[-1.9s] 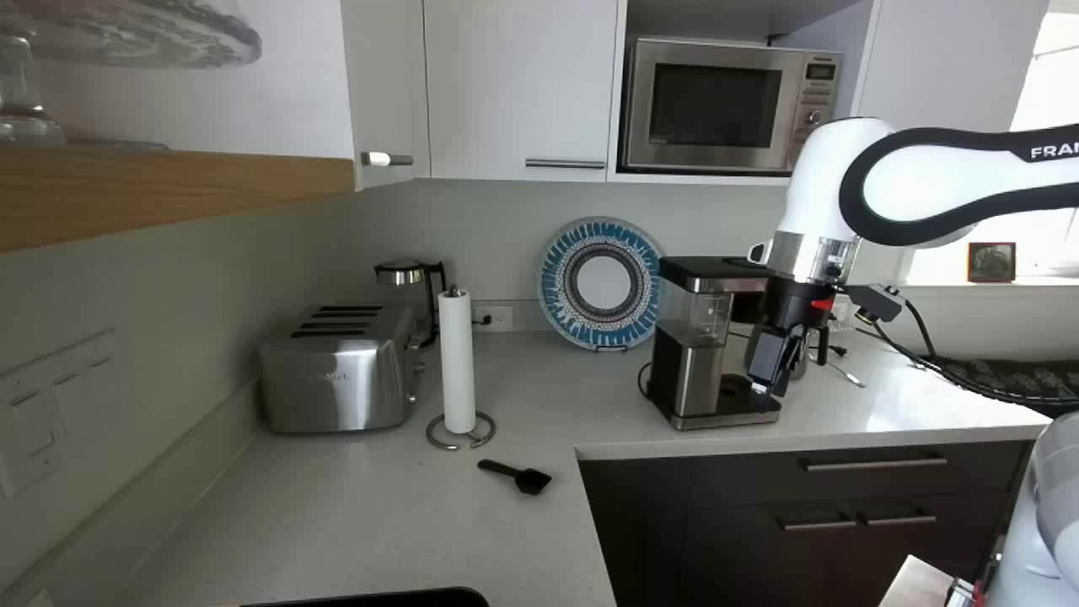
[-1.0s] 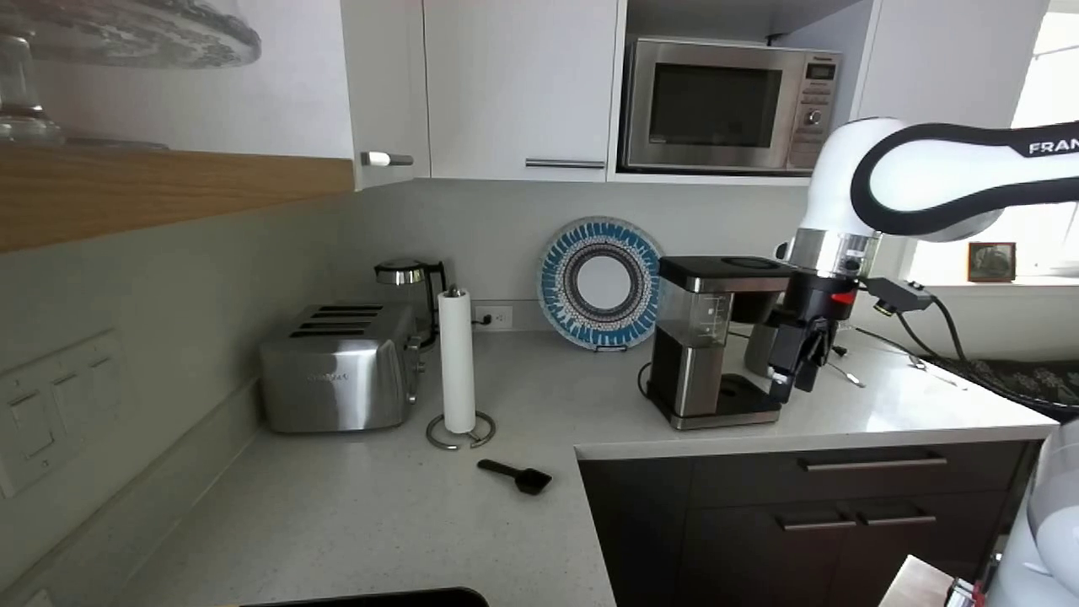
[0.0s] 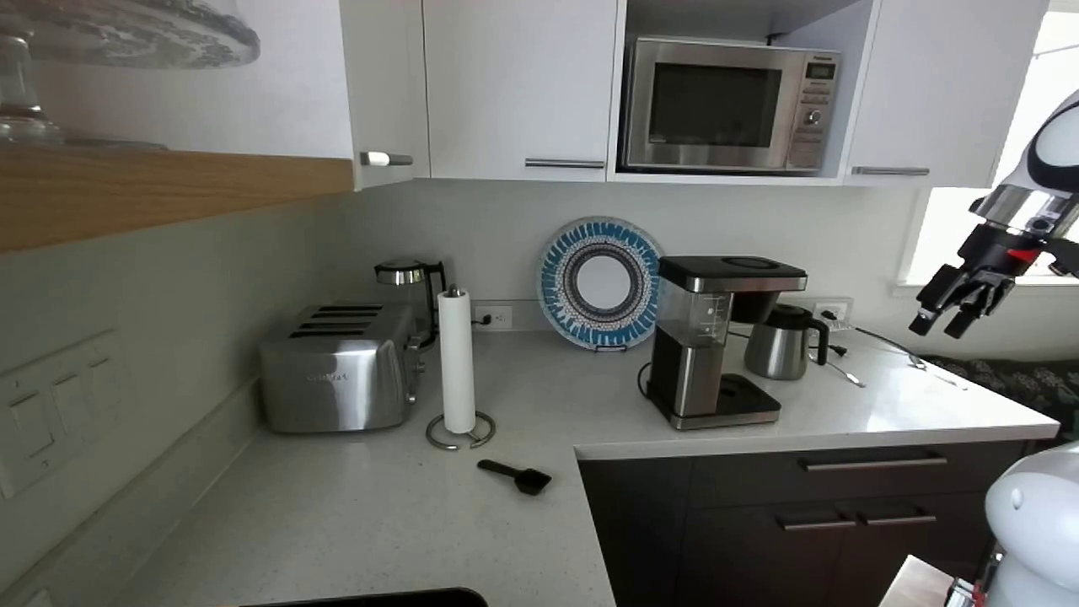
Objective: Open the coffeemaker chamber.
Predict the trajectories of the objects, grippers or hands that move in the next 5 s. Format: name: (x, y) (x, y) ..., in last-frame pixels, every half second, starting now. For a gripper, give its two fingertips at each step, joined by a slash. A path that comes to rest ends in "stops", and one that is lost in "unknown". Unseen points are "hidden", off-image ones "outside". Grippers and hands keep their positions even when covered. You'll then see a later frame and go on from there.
gripper: (949, 335)/(916, 333) (908, 302)/(878, 299) (904, 301)/(873, 297) (886, 280)/(857, 268) (853, 278)/(829, 256) (835, 271)/(812, 246) (830, 268)/(808, 243) (812, 271)/(793, 244) (803, 268)/(787, 240) (793, 266)/(780, 237) (785, 270)/(773, 240)

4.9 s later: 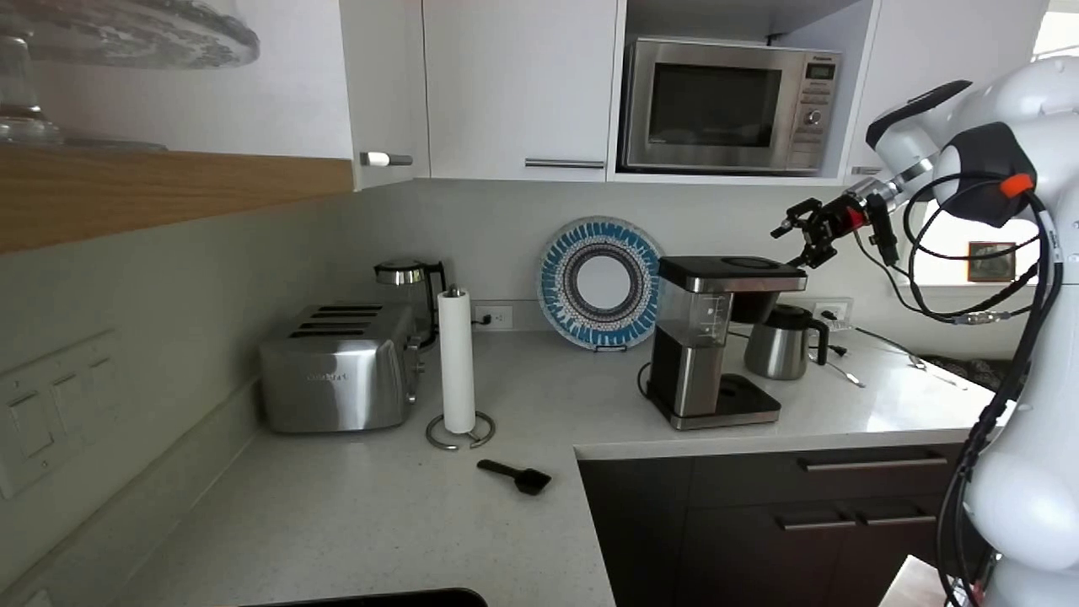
black coffeemaker lid: (750, 266) (750, 266) (750, 260) (750, 245) (742, 232) (730, 227) (716, 224) (703, 226) stops
gripper: (787, 270)/(774, 240) (783, 268)/(771, 238) (786, 258)/(778, 225) (782, 230)/(780, 194) (764, 205)/(770, 168) (742, 196)/(753, 161) (719, 194)/(733, 161) (709, 190)/(727, 155) (722, 188)/(734, 154) (771, 202)/(769, 168) (820, 213)/(804, 187)

